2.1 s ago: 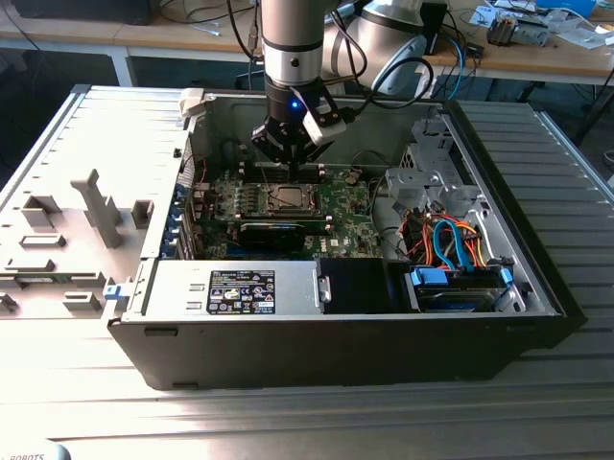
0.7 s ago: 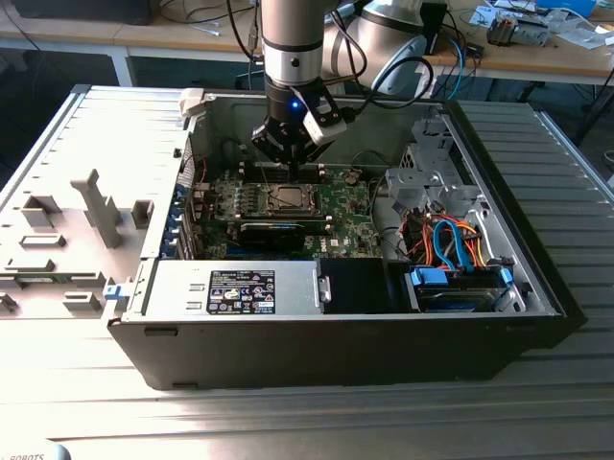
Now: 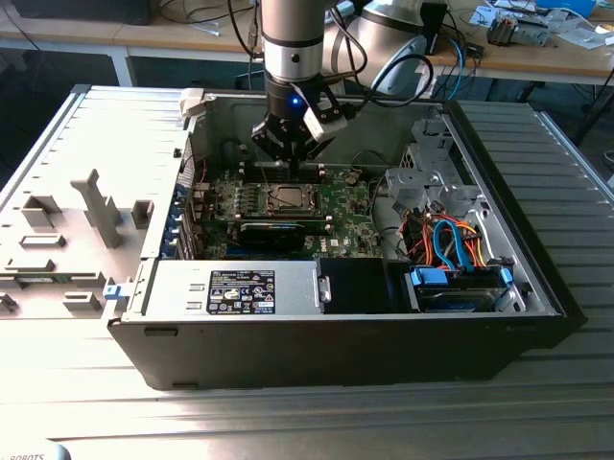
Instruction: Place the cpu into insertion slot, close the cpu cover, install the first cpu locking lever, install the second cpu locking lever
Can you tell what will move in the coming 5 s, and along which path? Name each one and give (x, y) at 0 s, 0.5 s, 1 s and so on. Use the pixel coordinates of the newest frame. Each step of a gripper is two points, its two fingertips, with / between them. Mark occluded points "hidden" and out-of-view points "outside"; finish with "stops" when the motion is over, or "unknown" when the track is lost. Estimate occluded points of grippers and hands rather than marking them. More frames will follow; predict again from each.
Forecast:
gripper: (295, 178)/(294, 178) (292, 177)/(291, 177) (288, 177)/(288, 177) (286, 177)/(285, 177) (276, 176)/(275, 176) (272, 175)/(272, 175) (271, 175)/(270, 175) (270, 175)/(270, 175) (269, 175)/(269, 175) (267, 175)/(267, 175) (263, 174)/(263, 174)

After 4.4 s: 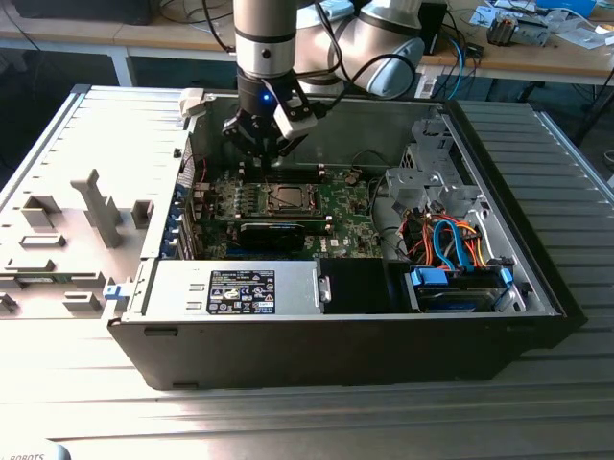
gripper: (267, 175)/(267, 175) (264, 174)/(264, 174) (258, 171)/(258, 171) (253, 168)/(252, 168) (251, 164)/(251, 164) (251, 161)/(251, 161) (253, 160)/(252, 160) (256, 160)/(256, 160) (259, 160)/(259, 160) stops

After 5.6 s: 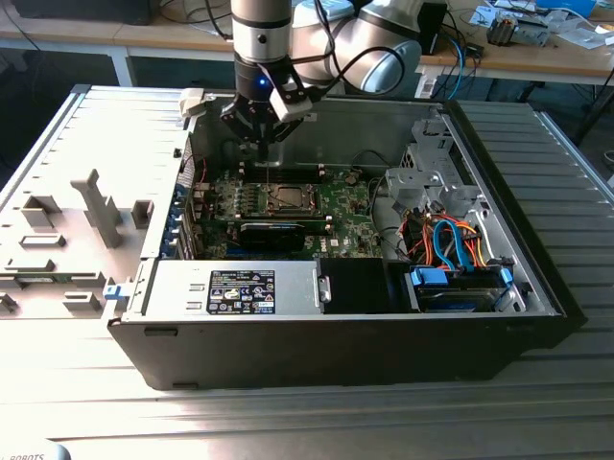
metal cpu locking lever: (268, 172) (272, 172) (281, 173) stops
gripper: (264, 160)/(263, 160) (266, 160)/(266, 160) (268, 160)/(267, 160) (268, 160)/(268, 160) (268, 161)/(268, 161) (269, 162)/(268, 162) (269, 162)/(268, 162) (275, 168)/(275, 168) (278, 170)/(278, 170) stops

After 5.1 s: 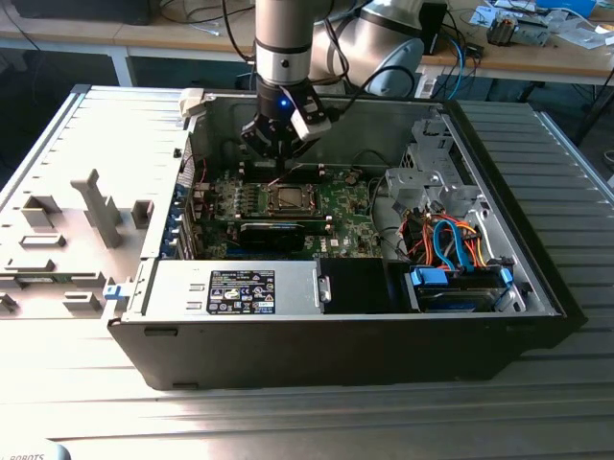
gripper: (281, 175)/(280, 175) (281, 176)/(280, 176) (282, 177)/(282, 177) (283, 179)/(283, 179) (283, 179)/(283, 179) (283, 179)/(283, 179) (284, 180)/(284, 180) (288, 181)/(288, 181) (290, 182)/(290, 182) stops

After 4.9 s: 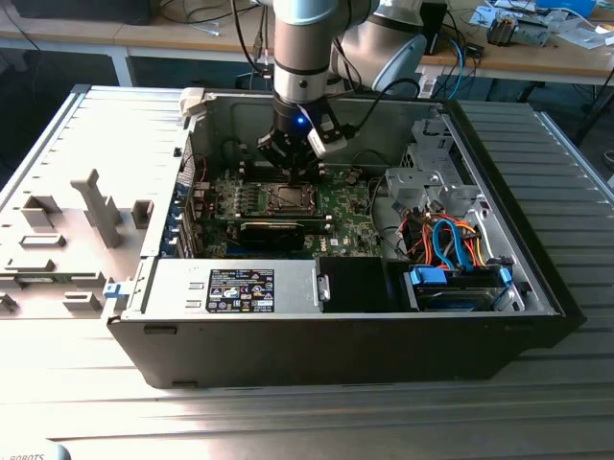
gripper: (294, 184)/(294, 184) (295, 185)/(295, 185) (297, 186)/(296, 186) (298, 186)/(298, 186) (302, 187)/(302, 187) (303, 187)/(303, 187) (302, 184)/(302, 184) (295, 184)/(295, 184) (286, 183)/(286, 183) (277, 181)/(277, 181) (274, 179)/(274, 179)

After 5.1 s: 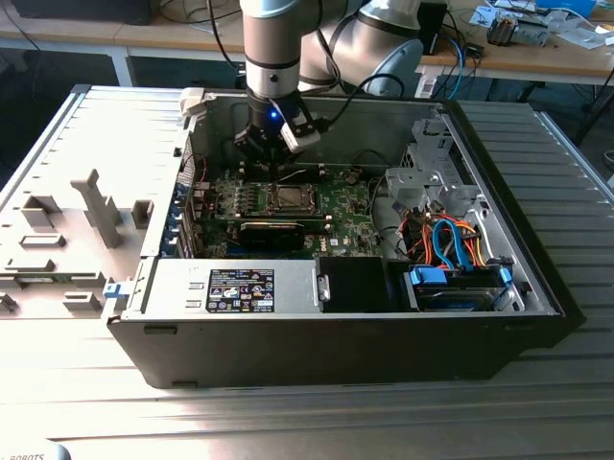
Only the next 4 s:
gripper: (274, 179)/(274, 179) (275, 179)/(274, 179) (278, 179)/(278, 179) (284, 179)/(284, 179) (288, 179)/(288, 179) (292, 180)/(292, 180) (295, 181)/(295, 181) (300, 181)/(300, 181) (300, 180)/(300, 180)

